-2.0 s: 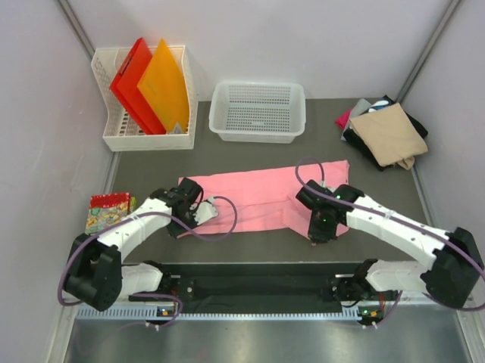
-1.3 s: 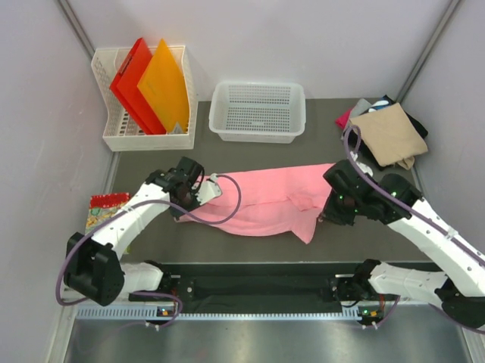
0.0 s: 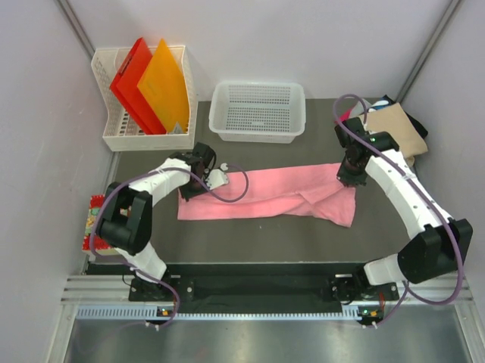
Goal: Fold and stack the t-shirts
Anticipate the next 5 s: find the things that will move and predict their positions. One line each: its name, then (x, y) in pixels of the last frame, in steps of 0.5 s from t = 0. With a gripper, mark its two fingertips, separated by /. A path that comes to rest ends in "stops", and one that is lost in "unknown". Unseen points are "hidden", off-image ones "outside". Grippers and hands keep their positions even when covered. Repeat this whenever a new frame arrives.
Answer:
robot's left gripper: (184, 197)/(184, 197) (165, 193)/(175, 214) (188, 172)/(200, 194) (187, 213)/(199, 234) (176, 217)/(188, 237) (170, 204)/(184, 224) (191, 197)/(206, 214) (191, 201)/(205, 218) (190, 201)/(205, 218) (190, 201)/(205, 218) (184, 203)/(199, 219)
robot's right gripper: (349, 184)/(349, 184) (342, 175)/(342, 175) (341, 174)/(342, 174) (340, 170)/(340, 170) (331, 160)/(350, 163) (318, 178)/(335, 180) (304, 189)/(317, 191) (301, 192)/(311, 194) (295, 179)/(303, 180) (286, 153)/(300, 155) (317, 186)/(332, 190)

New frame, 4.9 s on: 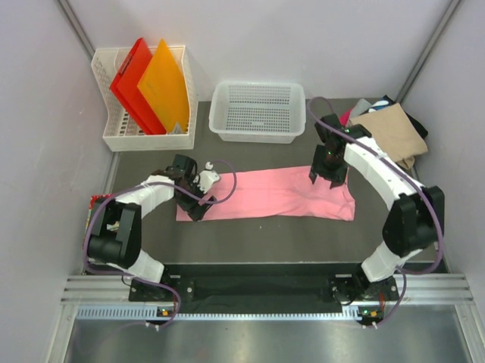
pink t-shirt: (268, 194) (266, 194) (253, 199) (245, 201) (245, 201) (253, 201) (267, 200) stops
robot's left gripper: (185, 202)/(200, 219) (178, 203)/(194, 219) (152, 212)/(169, 229) (151, 214)/(168, 230) (150, 199)/(168, 214) (150, 204)/(168, 219) (153, 206)/(172, 220) (165, 209)/(185, 213) (168, 204)/(190, 203) (171, 207)/(191, 204) (182, 207)/(201, 207)
robot's right gripper: (315, 182)/(330, 186) (322, 203)/(335, 205) (338, 208)/(349, 208) (337, 190)/(348, 191) (304, 204)/(315, 205) (309, 206)/(319, 207) (331, 200)/(341, 201) (318, 185)/(332, 186) stops

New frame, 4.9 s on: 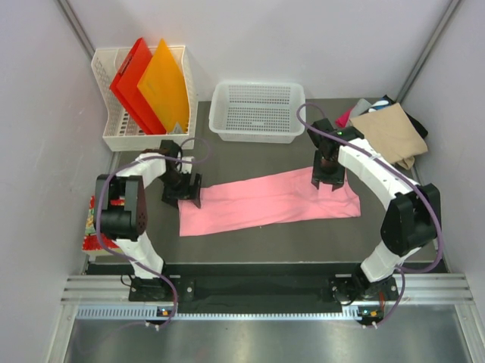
pink t-shirt: (270, 200) (270, 200) (270, 200) (258, 198) (255, 196) (268, 196) (272, 195) stops
robot's left gripper: (180, 207)/(200, 207) (183, 207)/(201, 207) (191, 207)/(191, 207) (167, 198)/(167, 198) (201, 190)/(201, 190) (225, 187)/(225, 187) (249, 188)/(249, 188) (248, 187)/(267, 194) (209, 186)/(230, 188) (212, 187)/(230, 192) (219, 186)/(233, 190)
robot's right gripper: (320, 187)/(332, 189) (322, 187)/(335, 189) (323, 187)/(335, 189) (325, 191)/(338, 193) (329, 198)/(341, 200) (331, 202)/(343, 204) (333, 204)/(345, 208) (332, 205)/(344, 208) (318, 208)/(331, 210) (257, 221)/(269, 222) (247, 216)/(257, 218)

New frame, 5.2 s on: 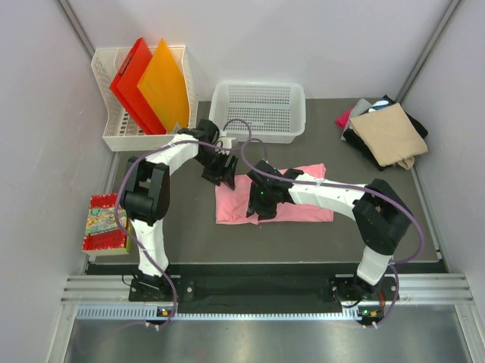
pink t-shirt: (274, 195) (274, 195) (274, 195) (274, 195) (274, 195) (274, 195) (274, 195) (274, 195) (274, 195) (274, 195) (243, 197)
robot's left gripper: (220, 185)/(234, 188) (218, 174)/(232, 180) (223, 189)/(236, 192) (224, 189)/(236, 192) (223, 189)/(235, 192) (223, 189)/(234, 192) (214, 186)/(228, 192) (209, 187)/(224, 192) (213, 203)/(226, 205) (222, 206)/(222, 206) (192, 197)/(192, 197)
robot's right gripper: (248, 215)/(258, 217) (254, 217)/(264, 220) (255, 213)/(265, 216) (250, 214)/(259, 217) (254, 216)/(255, 216) (268, 213)/(274, 215) (261, 185)/(281, 190) (258, 190)/(271, 193) (264, 181)/(280, 185) (273, 169)/(289, 173) (283, 177)/(298, 183)

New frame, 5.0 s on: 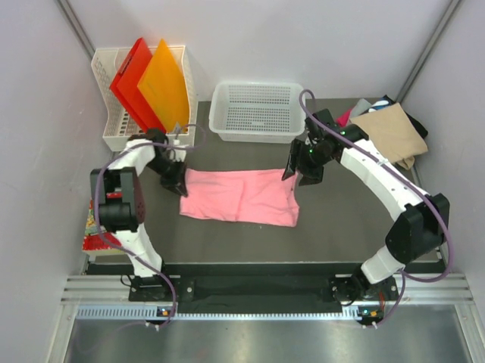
pink t-shirt: (240, 197) (230, 196) (244, 195) (248, 196) (250, 197) stops
robot's left gripper: (187, 196)/(187, 196) (184, 178)/(184, 178) (234, 179)/(234, 179) (259, 196)/(259, 196) (265, 196)/(272, 201) (234, 174)/(252, 180) (228, 187)/(244, 192) (231, 183)/(247, 187) (231, 177)/(247, 181) (232, 191)/(247, 195) (239, 197)/(253, 203)
robot's right gripper: (284, 178)/(299, 183) (290, 181)/(304, 186) (307, 189)/(321, 195) (312, 193)/(326, 199) (312, 194)/(326, 200) (303, 192)/(317, 199) (263, 194)/(276, 199) (251, 215)/(264, 221) (251, 204)/(265, 209) (281, 176)/(295, 183) (275, 177)/(287, 184)

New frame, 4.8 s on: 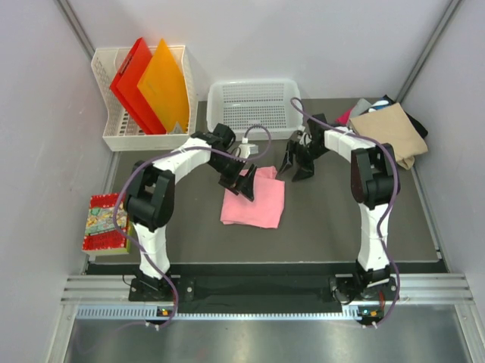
pink t-shirt: (252, 198) (252, 198) (250, 197) (248, 197) (248, 197) (246, 198) (247, 200) (247, 200) (257, 191) (282, 167) (307, 133)
robot's left gripper: (239, 194)/(253, 199) (239, 199)/(252, 206) (238, 199)/(251, 207) (238, 199)/(250, 207) (236, 200)/(248, 208) (231, 202)/(243, 213) (234, 209)/(244, 224) (234, 209)/(244, 224) (231, 212)/(242, 227) (193, 159)/(211, 169) (171, 184)/(190, 191)
robot's right gripper: (278, 175)/(291, 181) (273, 193)/(286, 199) (255, 187)/(265, 193) (241, 187)/(250, 193) (281, 192)/(296, 200) (278, 186)/(292, 193) (267, 181)/(280, 188) (245, 185)/(256, 190) (249, 199)/(250, 199) (274, 153)/(275, 153) (316, 114)/(317, 114)

